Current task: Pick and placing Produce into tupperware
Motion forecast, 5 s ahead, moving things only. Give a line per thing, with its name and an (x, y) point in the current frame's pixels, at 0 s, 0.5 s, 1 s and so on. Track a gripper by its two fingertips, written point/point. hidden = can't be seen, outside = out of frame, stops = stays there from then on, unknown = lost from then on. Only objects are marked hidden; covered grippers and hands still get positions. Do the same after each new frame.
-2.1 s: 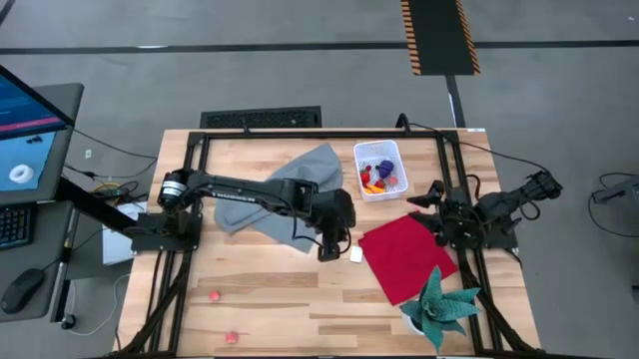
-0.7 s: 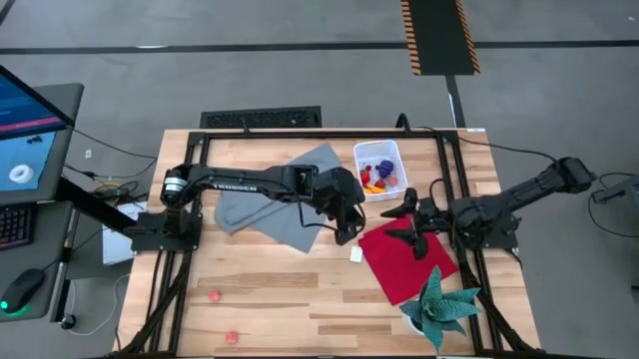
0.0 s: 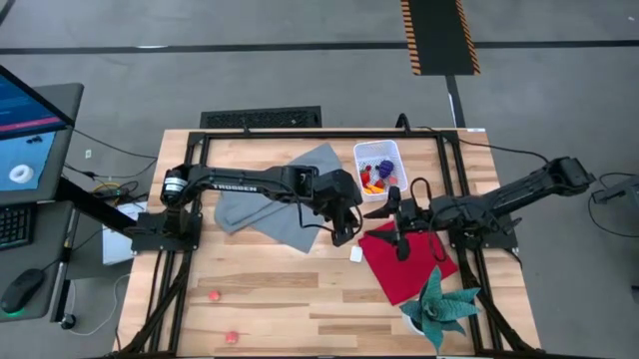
small red cherry: hidden hidden hidden hidden hidden (366, 197) (383, 181) (389, 173) hidden hidden hidden
robot's left gripper: (357, 223)/(358, 226) (357, 224)/(358, 227) (357, 224)/(358, 227) (356, 217)/(357, 223) (343, 216)/(346, 235) (343, 258)/(338, 281) (316, 230)/(311, 255) (293, 230)/(289, 253) (288, 240)/(283, 262) stops
robot's right gripper: (364, 233)/(363, 217) (365, 230)/(364, 220) (364, 225)/(364, 224) (364, 223)/(364, 223) (364, 219)/(364, 219) (377, 195)/(377, 195) (390, 187)/(390, 187) (398, 167)/(398, 167) (390, 166)/(390, 166) (385, 168)/(386, 168) (371, 168)/(379, 160)

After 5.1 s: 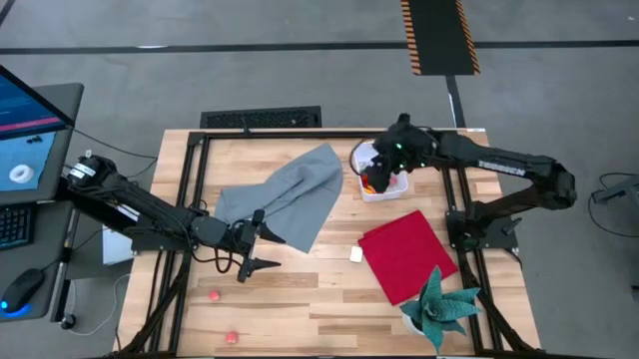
robot's left gripper: (286, 243)/(282, 264) (267, 255)/(266, 272) (234, 282)/(239, 294) (216, 273)/(225, 284) (204, 286)/(215, 299) (206, 290)/(216, 305) (212, 293)/(216, 299) (230, 288)/(233, 294) (263, 273)/(265, 280) (293, 254)/(294, 261) (296, 250)/(296, 257)
robot's right gripper: (365, 171)/(373, 161) (354, 216)/(356, 201) (342, 243)/(343, 228) (333, 255)/(332, 241) (333, 258)/(333, 244) (333, 257)/(333, 244) (333, 257)/(333, 244) (332, 277)/(328, 263) (335, 296)/(329, 282) (321, 281)/(317, 267) (307, 257)/(305, 243)

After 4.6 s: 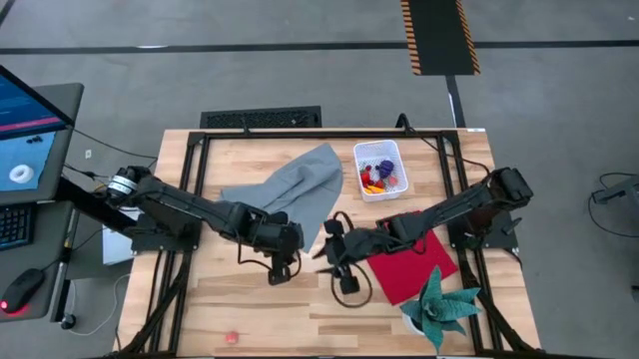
pink toy peach: hidden hidden hidden hidden (301, 248) (302, 248) (320, 217) (345, 183) (371, 159) hidden hidden
robot's left gripper: (295, 253)/(296, 260) (296, 249)/(297, 256) (300, 246)/(300, 254) (300, 247)/(300, 254) (298, 247)/(299, 254) (286, 235)/(287, 247) (288, 217)/(289, 231) (267, 209)/(266, 223) (265, 217)/(263, 230) stops
robot's right gripper: (318, 274)/(314, 261) (306, 255)/(304, 241) (303, 254)/(301, 241) (302, 254)/(301, 244) (302, 253)/(301, 246) (304, 253)/(303, 246) (318, 228)/(317, 221) (348, 189)/(348, 183) (369, 164)/(372, 159) (380, 162)/(384, 159) (381, 172)/(385, 169)

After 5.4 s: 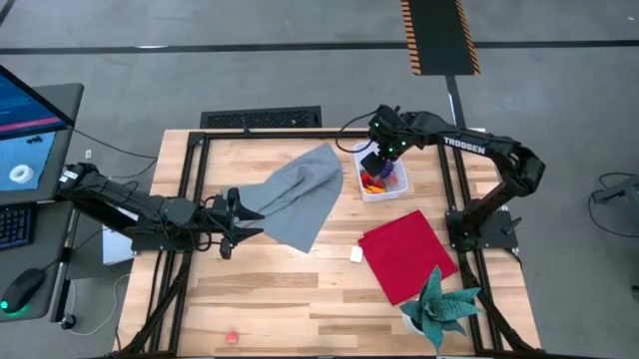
pink toy peach: (232, 338) (232, 338) (232, 338) (232, 338) (232, 338) (232, 338) (232, 338) (232, 336) (230, 334) (235, 325) (239, 323)
robot's left gripper: (265, 217)/(264, 229) (263, 237)/(259, 248) (242, 274)/(241, 281) (240, 314)/(242, 322) (239, 335)/(244, 343) (232, 341)/(236, 345) (222, 338)/(232, 346) (221, 333)/(235, 342) (225, 335)/(232, 339) (234, 327)/(235, 328) (228, 325)/(237, 333)
robot's right gripper: (370, 166)/(380, 157) (346, 181)/(353, 170) (322, 239)/(321, 222) (325, 264)/(324, 248) (325, 279)/(323, 263) (330, 292)/(327, 277) (332, 297)/(328, 282) stops

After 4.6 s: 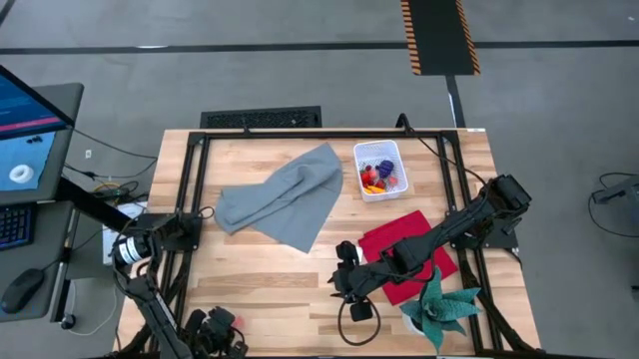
pink toy peach: (237, 323) (239, 323) hidden hidden hidden (284, 267) (291, 212) (316, 186) (321, 177) (326, 169) (329, 165)
robot's left gripper: (233, 328)/(234, 328) (229, 322)/(240, 331) (233, 321)/(240, 327) (238, 311)/(242, 315) (274, 298)/(276, 303) (282, 263)/(284, 270) (294, 212)/(295, 219) (319, 185)/(318, 192) (325, 170)/(324, 177) (332, 169)/(331, 175) (333, 165)/(333, 171)
robot's right gripper: (332, 296)/(329, 283) (332, 296)/(329, 283) (331, 295)/(329, 283) (332, 296)/(329, 283) (335, 293)/(332, 282) (369, 279)/(365, 268) (372, 237)/(369, 226) (370, 208)/(369, 197) (356, 179)/(356, 161) (334, 172)/(334, 153) (334, 173)/(333, 154)

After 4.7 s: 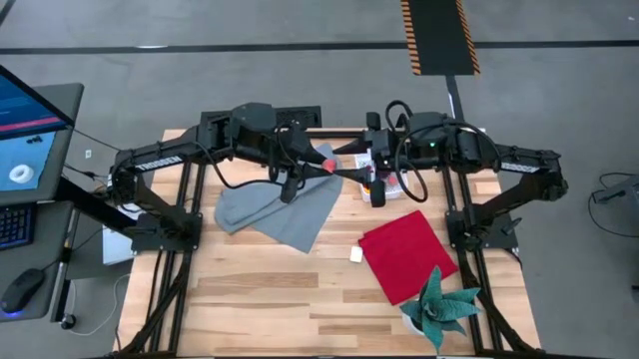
robot's left gripper: (333, 165)/(333, 172) (334, 165)/(333, 171) (335, 163)/(334, 169) (334, 167)/(333, 174) (333, 160)/(333, 167) (318, 153)/(318, 160) (318, 157)/(318, 164) (328, 161)/(327, 168) (334, 163)/(334, 170) stops

